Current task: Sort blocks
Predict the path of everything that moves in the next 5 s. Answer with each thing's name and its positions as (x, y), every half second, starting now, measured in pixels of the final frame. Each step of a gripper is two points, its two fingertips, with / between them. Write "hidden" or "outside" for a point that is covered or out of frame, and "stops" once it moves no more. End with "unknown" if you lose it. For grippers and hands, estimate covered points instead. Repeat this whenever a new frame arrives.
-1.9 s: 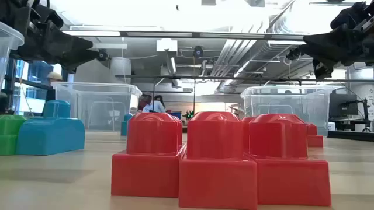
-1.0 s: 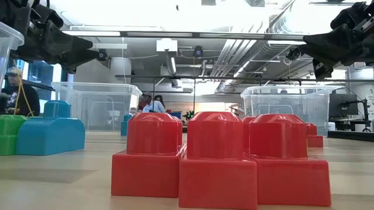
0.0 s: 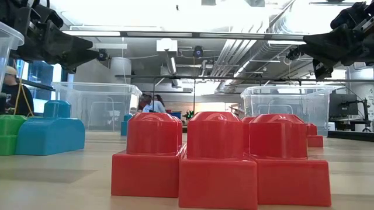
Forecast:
red block 1: (306, 135) (306, 135) (306, 135) (306, 135) (306, 135) (306, 135) (310, 135) (326, 136) (338, 136) (351, 135) (356, 135)
robot's right gripper: (298, 48)/(298, 48) (299, 48)/(298, 48) (299, 48)/(298, 48) (302, 6)/(302, 6) outside (305, 91)/(305, 91) (299, 120)/(299, 120) (330, 122)/(330, 122) (356, 103)/(356, 103) (357, 127)/(362, 125) (366, 142)/(370, 140)

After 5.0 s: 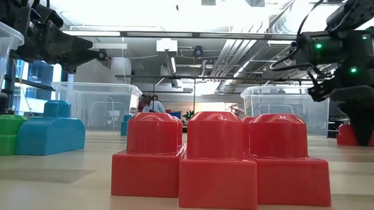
red block 1: (356, 135) (309, 94) (280, 59) hidden hidden hidden hidden hidden hidden hidden hidden
robot's left gripper: (99, 54)/(93, 46) (99, 55)/(93, 46) (99, 54)/(93, 46) (99, 54)/(93, 46) (99, 55)/(93, 45) (101, 29)/(96, 12) (131, 23)/(134, 10) (186, 45)/(191, 29) (239, 97)/(243, 95) (231, 122)/(231, 122) (185, 120)/(185, 120)
robot's right gripper: (366, 142)/(370, 140) (310, 93)/(310, 93) (285, 64)/(286, 64) (266, 58)/(276, 62) outside/(249, 13) outside/(276, 10) (282, 1)/(285, 15) outside/(294, 10) outside/(295, 13) (291, 0)/(293, 14) (287, 2)/(290, 14)

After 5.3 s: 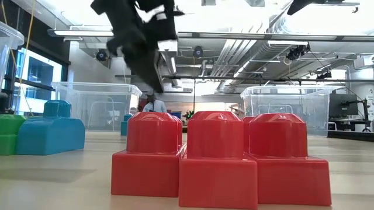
red block 2: hidden hidden hidden hidden hidden (123, 41) (104, 94) (105, 126) stops
robot's left gripper: (163, 93)/(163, 93) (161, 91)/(169, 85) (154, 118)/(175, 111) (149, 146)/(170, 145) (161, 136)/(166, 136) (118, 48)/(122, 48) (99, 67)/(110, 69) (136, 37)/(140, 26) (76, 59)/(76, 59) (38, 86)/(38, 86) (33, 100)/(33, 100)
robot's right gripper: (287, 2)/(290, 14) (284, 2)/(287, 14) (284, 3)/(287, 14) (284, 3)/(287, 14) (280, 2)/(284, 13) (277, 3)/(282, 13) outside/(278, 10) outside/(278, 10) outside/(277, 11) (269, 4)/(274, 14) (268, 7)/(273, 16)

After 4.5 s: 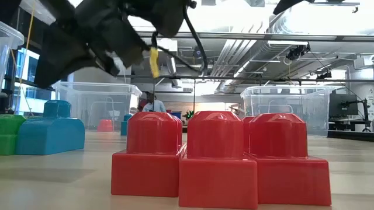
robot's left gripper: (38, 86)/(38, 86) (33, 100)/(33, 100) (36, 106)/(36, 106) (19, 111)/(19, 111) (17, 116)/(17, 116) (79, 121)/(79, 121) (148, 122)/(148, 122) (164, 76)/(164, 76) (167, 100)/(151, 99) (173, 116)/(151, 118) (176, 140)/(153, 144)

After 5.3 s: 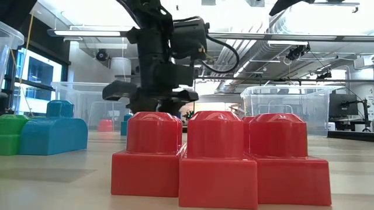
red block 3: hidden (155, 65) (118, 78) (113, 111) (115, 127) stops
robot's left gripper: (166, 142)/(155, 144) (164, 84)/(163, 85) (114, 83)/(117, 84) (116, 78)/(127, 76) (152, 37)/(158, 20) (161, 33)/(166, 12) stops
robot's right gripper: (263, 5)/(270, 15) (263, 5)/(270, 15) (261, 3)/(269, 14) (253, 1)/(261, 11) (249, 46)/(261, 50) (276, 92)/(285, 91) (282, 115)/(290, 114) (282, 119)/(290, 117) (286, 128)/(294, 126) (290, 133)/(295, 131) (294, 128)/(294, 128)

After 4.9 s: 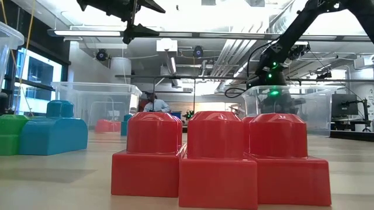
red block 1: hidden (284, 101) (251, 61) hidden hidden hidden hidden hidden (108, 83) (102, 107) (98, 127)
robot's left gripper: (160, 33)/(165, 13) (160, 33)/(165, 14) (162, 18)/(166, 4) outside outside (190, 4)/outside (189, 1)/outside (140, 54)/(143, 53) (100, 83)/(107, 83) (130, 60)/(141, 55) (163, 85)/(163, 85)
robot's right gripper: (293, 131)/(293, 131) (290, 103)/(290, 103) (228, 42)/(228, 42) outside outside outside outside (197, 9)/(200, 18) (198, 15)/(202, 24) stops

